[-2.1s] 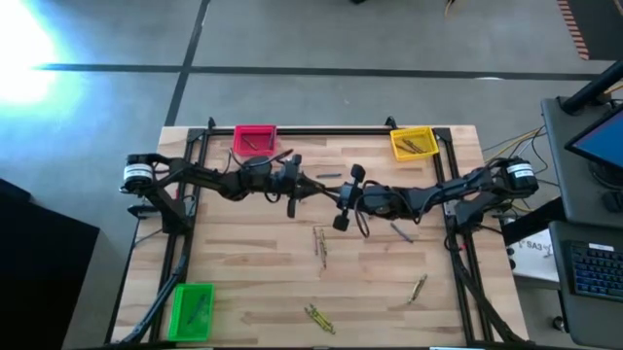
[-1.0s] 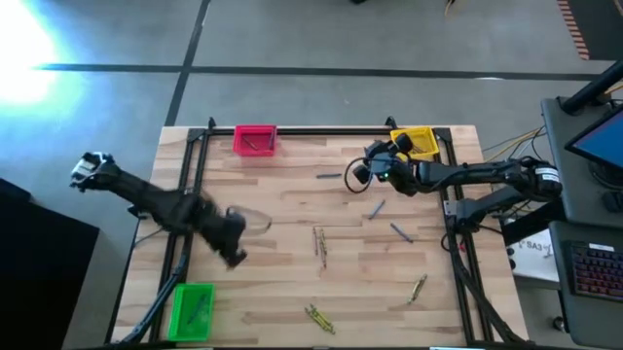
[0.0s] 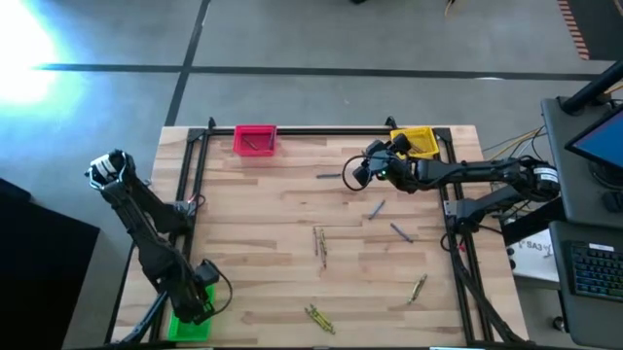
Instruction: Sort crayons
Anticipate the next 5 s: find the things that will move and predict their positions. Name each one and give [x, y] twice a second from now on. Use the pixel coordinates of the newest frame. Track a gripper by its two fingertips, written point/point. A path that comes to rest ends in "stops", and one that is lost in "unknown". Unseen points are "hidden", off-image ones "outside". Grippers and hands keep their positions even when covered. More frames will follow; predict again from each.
yellow crayon: [418, 287] [418, 287] [418, 287] [418, 287] [418, 287] [418, 287] [418, 287] [406, 285] [382, 258] [362, 233] [346, 215]
pink crayon: [416, 293] [416, 293] [416, 293] [416, 293] [416, 293] [416, 293] [416, 293] [416, 293] [404, 279] hidden hidden
robot's left gripper: [201, 303]/[202, 304] [187, 294]/[193, 303] [223, 249]/[229, 257] [267, 215]/[271, 224] [294, 209]/[297, 218] [297, 211]/[300, 220] [297, 209]/[300, 218] [297, 209]/[300, 218] [295, 209]/[298, 218] [295, 208]/[298, 218] [300, 206]/[303, 215]
robot's right gripper: [364, 152]/[373, 144] [364, 153]/[374, 145] [357, 181]/[364, 171] [406, 204]/[413, 195] [419, 239]/[427, 229] [433, 274]/[431, 262] [427, 282]/[425, 274] [426, 282]/[425, 278] [419, 276]/[419, 273] [408, 284]/[406, 274] [401, 272]/[401, 271]

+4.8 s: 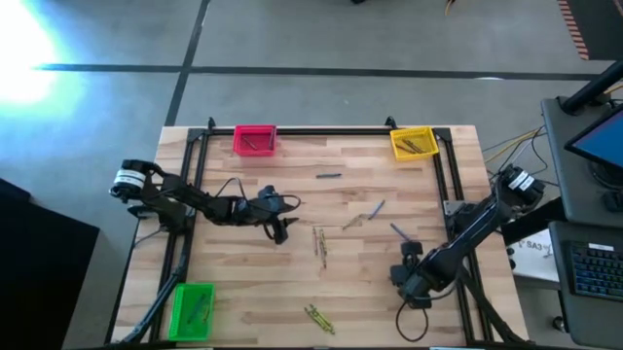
yellow crayon: [352, 222] [339, 208] [329, 197] [323, 190] [319, 187] stops
pink crayon: hidden hidden [338, 217] [324, 202] [323, 201] [322, 200] [322, 200] [324, 201] hidden hidden hidden
robot's left gripper: [295, 208]/[299, 217] [299, 205]/[303, 214] [308, 203]/[309, 213] [325, 199]/[327, 210] [322, 196]/[323, 201] [322, 198]/[323, 199] [322, 195]/[323, 202] [329, 198]/[329, 200] [290, 157]/[290, 157] [253, 123]/[258, 124] [275, 136]/[283, 143]
robot's right gripper: [405, 279]/[404, 273] [391, 258]/[391, 258] [334, 205]/[334, 204] [323, 204]/[323, 203] [325, 201]/[325, 200] [325, 200]/[325, 200] [325, 200]/[325, 200] [326, 202]/[326, 201] [338, 190]/[343, 181] [335, 190]/[341, 180] [357, 189]/[364, 180]

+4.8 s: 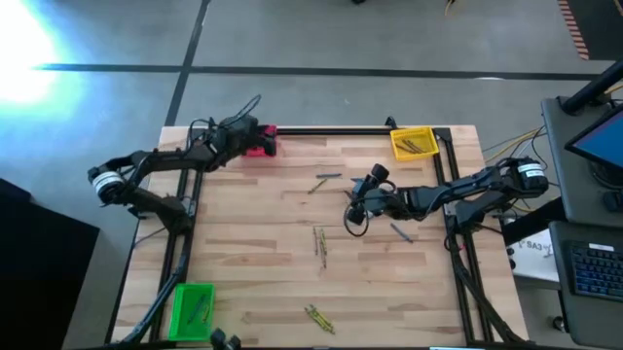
blue crayon: [377, 209] [377, 209] [377, 209] [377, 209] hidden hidden hidden [407, 147] stops
robot's left gripper: [269, 127]/[278, 132] [287, 172]/[292, 181] [296, 183]/[302, 194] [298, 181]/[304, 192] [286, 180]/[293, 190] [293, 177]/[298, 187] [287, 179]/[293, 188] [295, 194]/[299, 201] [307, 222]/[308, 229] [313, 232]/[308, 243] [318, 233]/[311, 239]
robot's right gripper: [345, 189]/[351, 180] [372, 200]/[376, 191] [378, 214]/[378, 204] [377, 213]/[377, 213] [372, 177]/[372, 177] [405, 134]/[405, 134] [398, 137]/[408, 132] [386, 183]/[393, 175] [379, 216]/[385, 207] [380, 224]/[385, 215] [385, 224]/[391, 215]

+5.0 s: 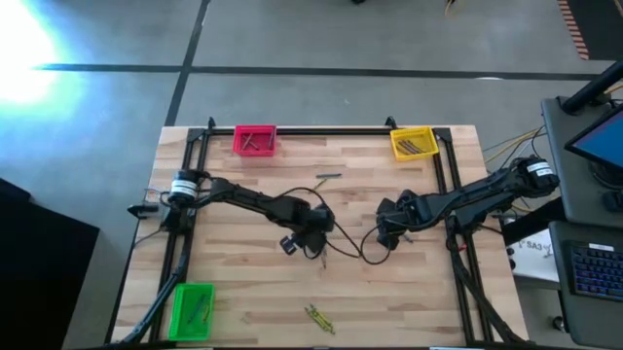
robot's left gripper: [318, 233]/[311, 239] [315, 240]/[308, 242] [301, 244]/[301, 244] [261, 258]/[261, 258] [206, 291]/[206, 291] [192, 307]/[194, 311] [224, 260]/[225, 271] [258, 199]/[263, 207] [285, 190]/[288, 198] [286, 186]/[290, 192] [291, 187]/[294, 192]
robot's right gripper: [385, 224]/[391, 215] [390, 225]/[396, 216] [390, 224]/[395, 215] [385, 222]/[390, 213] [375, 222]/[380, 212] [371, 217]/[376, 208] [350, 214]/[356, 206] [326, 187]/[330, 177] [330, 177]/[331, 169] [321, 185]/[321, 178] [315, 189]/[315, 183]

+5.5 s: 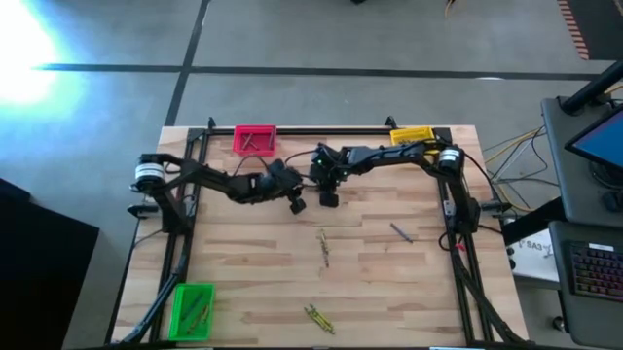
yellow crayon: [315, 187] [322, 181] hidden hidden hidden [414, 145] stops
purple crayon: [401, 232] [401, 232] [401, 232] [401, 232] [401, 232] [401, 232] hidden hidden [358, 179] [345, 178] [334, 177]
robot's left gripper: [303, 180]/[305, 185] [291, 154]/[293, 157] [278, 145]/[281, 148] [282, 143]/[284, 146] [297, 148]/[299, 152] [311, 166]/[312, 170] [320, 161]/[321, 166] [319, 161]/[321, 166] [329, 152]/[330, 158] [326, 154]/[324, 164] [328, 162]/[326, 172]
robot's right gripper: [320, 189]/[320, 189] [322, 183]/[322, 182] [359, 137]/[359, 137] [410, 133]/[411, 132] [411, 146]/[418, 141] [400, 201]/[406, 196] [399, 233]/[404, 226] [401, 236]/[403, 234] [372, 196]/[373, 196] [343, 172]/[343, 172] [329, 175]/[329, 174]

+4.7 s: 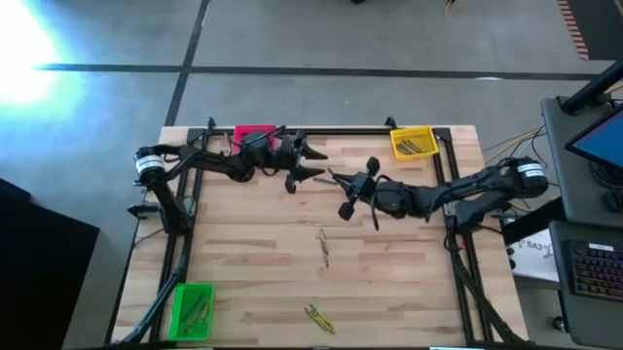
purple crayon: [337, 177] [333, 177] [333, 176] [333, 176] [327, 166] [296, 136] hidden hidden hidden [250, 143] hidden
robot's left gripper: [328, 158]/[326, 170] [328, 164]/[326, 171] [328, 167]/[327, 171] [329, 167]/[328, 170] [326, 157]/[326, 157] [290, 121]/[290, 121] [273, 126]/[273, 126] [267, 121]/[267, 121] [251, 125]/[254, 127] [272, 123]/[278, 129] [301, 133]/[304, 140]
robot's right gripper: [335, 176]/[335, 175] [328, 175]/[329, 175] [328, 175]/[328, 175] [328, 175]/[328, 175] [336, 175]/[341, 170] [355, 180]/[361, 174] [358, 182]/[363, 177] [357, 183]/[362, 178] stops

